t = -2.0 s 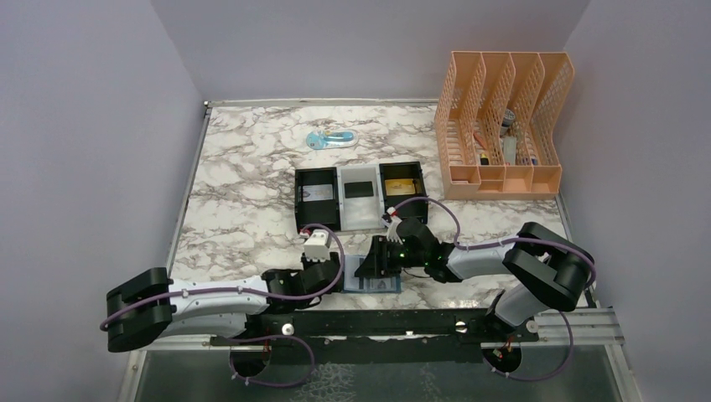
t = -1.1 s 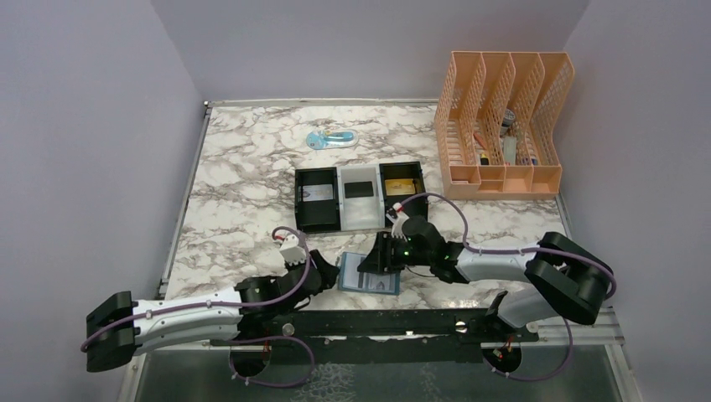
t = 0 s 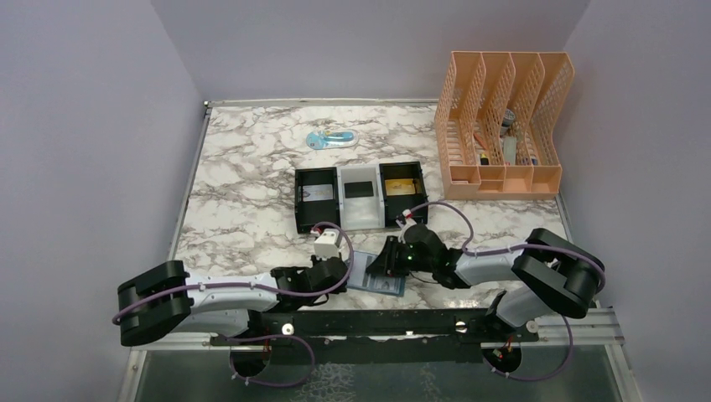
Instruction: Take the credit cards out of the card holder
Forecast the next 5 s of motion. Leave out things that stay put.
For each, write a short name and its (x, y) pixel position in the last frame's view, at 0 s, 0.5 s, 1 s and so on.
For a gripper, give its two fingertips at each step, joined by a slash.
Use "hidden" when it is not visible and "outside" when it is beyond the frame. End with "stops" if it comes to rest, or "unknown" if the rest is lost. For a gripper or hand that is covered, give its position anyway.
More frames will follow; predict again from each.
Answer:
blue card holder: (375, 273) (380, 274) (382, 273) (383, 275) (385, 276) stops
robot's left gripper: (347, 276)/(347, 276) (351, 272)/(351, 272) (353, 279)/(353, 279) (349, 286)/(355, 286) (352, 282)/(361, 282) (356, 284)/(362, 285) (360, 284)/(362, 284) (360, 283)/(362, 283) (354, 284)/(358, 285) (358, 276)/(370, 279) (364, 284)/(375, 287)
robot's right gripper: (367, 270)/(372, 271) (373, 273)/(375, 273) (374, 272)/(378, 274) (376, 270)/(381, 270) (377, 269)/(382, 270) (378, 269)/(383, 270) (380, 272)/(382, 272) stops

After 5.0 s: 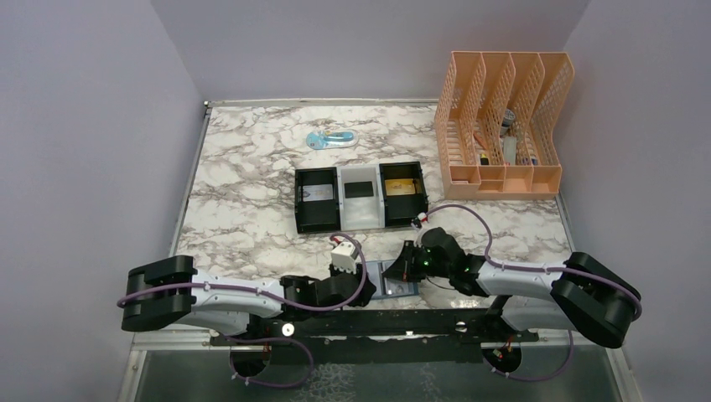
grey card with black stripe: (400, 279) (400, 279) (400, 279) (399, 279) (398, 279) (396, 280) (392, 280) (385, 270) (384, 272) (370, 245) (347, 216)
robot's left gripper: (364, 284)/(375, 287) (369, 281)/(378, 283) (364, 283)/(372, 285) (368, 284)/(377, 286) (372, 286)/(379, 288) (369, 284)/(375, 285) (371, 284)/(376, 284) (366, 283)/(373, 284) (358, 278)/(371, 279) (311, 230)/(342, 229) (267, 215)/(297, 204)
robot's right gripper: (385, 273)/(386, 273) (385, 274)/(386, 274) (384, 275)/(385, 275) (385, 276)/(386, 276) (386, 274)/(387, 274) (383, 277)/(386, 277) (382, 281)/(383, 281) (387, 269)/(388, 269) (388, 272)/(388, 272) (382, 256)/(382, 255) (352, 212)/(353, 211)

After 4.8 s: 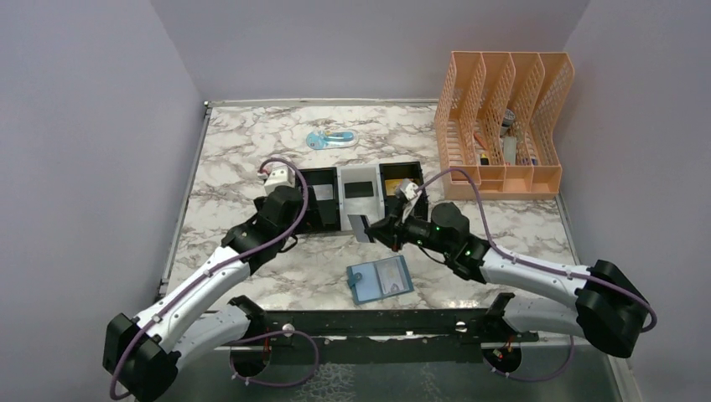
grey card with black stripe: (361, 228) (327, 198) (317, 194) hidden hidden hidden hidden hidden hidden (319, 192) (319, 192)
robot's left gripper: (287, 217)/(319, 211) (248, 204)/(282, 194) (225, 216)/(260, 202) (222, 216)/(256, 202) (221, 216)/(255, 202) (221, 216)/(255, 202) (222, 216)/(257, 203) (222, 216)/(256, 202) (221, 215)/(256, 201) (278, 213)/(307, 210) (352, 254)/(371, 260)
robot's right gripper: (365, 230)/(365, 229) (331, 200)/(332, 199) (317, 190)/(318, 189) (318, 185)/(318, 184) (319, 187)/(319, 185) (320, 193)/(319, 185) (319, 199)/(317, 179) (311, 197)/(313, 176) (335, 182)/(353, 169) (377, 232)/(393, 226) (393, 258)/(408, 256)

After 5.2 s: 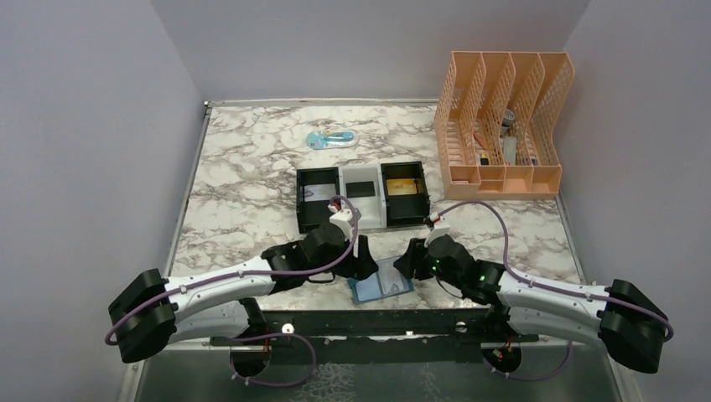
robot's left gripper: (360, 261)/(377, 265) (375, 269)/(387, 270) (373, 273)/(384, 273) stops
robot's right gripper: (395, 262)/(406, 261) (398, 268)/(403, 267) (397, 270)/(402, 269) (397, 272)/(401, 272) (395, 271)/(399, 270) (394, 270)/(397, 270) (394, 271)/(398, 270) (390, 274)/(395, 273) stops

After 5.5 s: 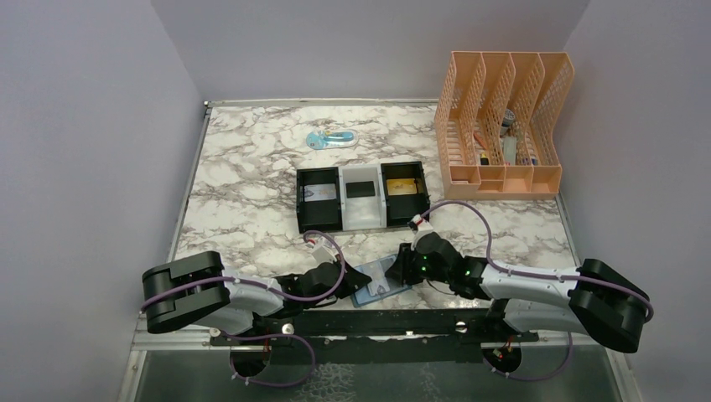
silver patterned card: (377, 279) (376, 280) (375, 280) (373, 280) (372, 280) (370, 280) (369, 280) (366, 279) (365, 276) (360, 276) (359, 277)
robot's left gripper: (370, 278)/(370, 278) (370, 278)/(370, 278) (367, 279)/(371, 277) (370, 278)/(371, 277) (371, 276)/(371, 276) (372, 275)/(372, 275) (368, 276)/(368, 276) (366, 276)/(366, 276) (364, 274)/(364, 274) (358, 275)/(358, 275) (356, 275)/(356, 275)

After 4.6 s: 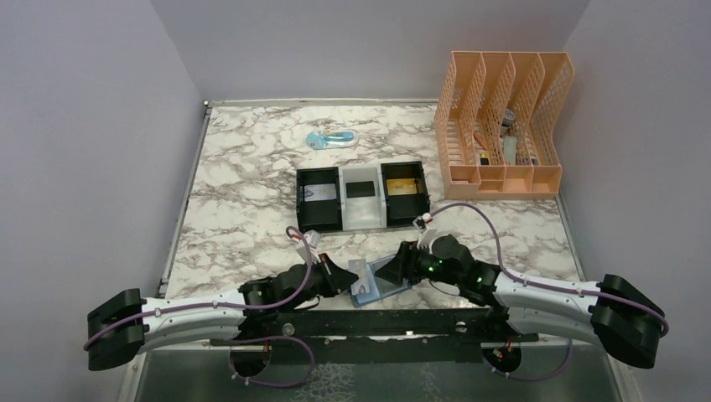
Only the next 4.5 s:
silver patterned card: (359, 276) (359, 277) (361, 272) (363, 265) (366, 266) (367, 269) (368, 269) (368, 269) (368, 269) (375, 260)
robot's left gripper: (357, 275)/(357, 275) (357, 275)/(357, 275) (361, 276)/(361, 276) (363, 264)/(363, 264) (365, 266)/(365, 266) stops
robot's right gripper: (377, 271)/(388, 269) (378, 270)/(388, 268) (378, 271)/(389, 269) (381, 275)/(390, 269) (385, 271)/(394, 265) (377, 279)/(382, 273) (373, 272)/(374, 268) (371, 269)/(371, 268) (370, 269)/(370, 268) (376, 262)/(376, 262)

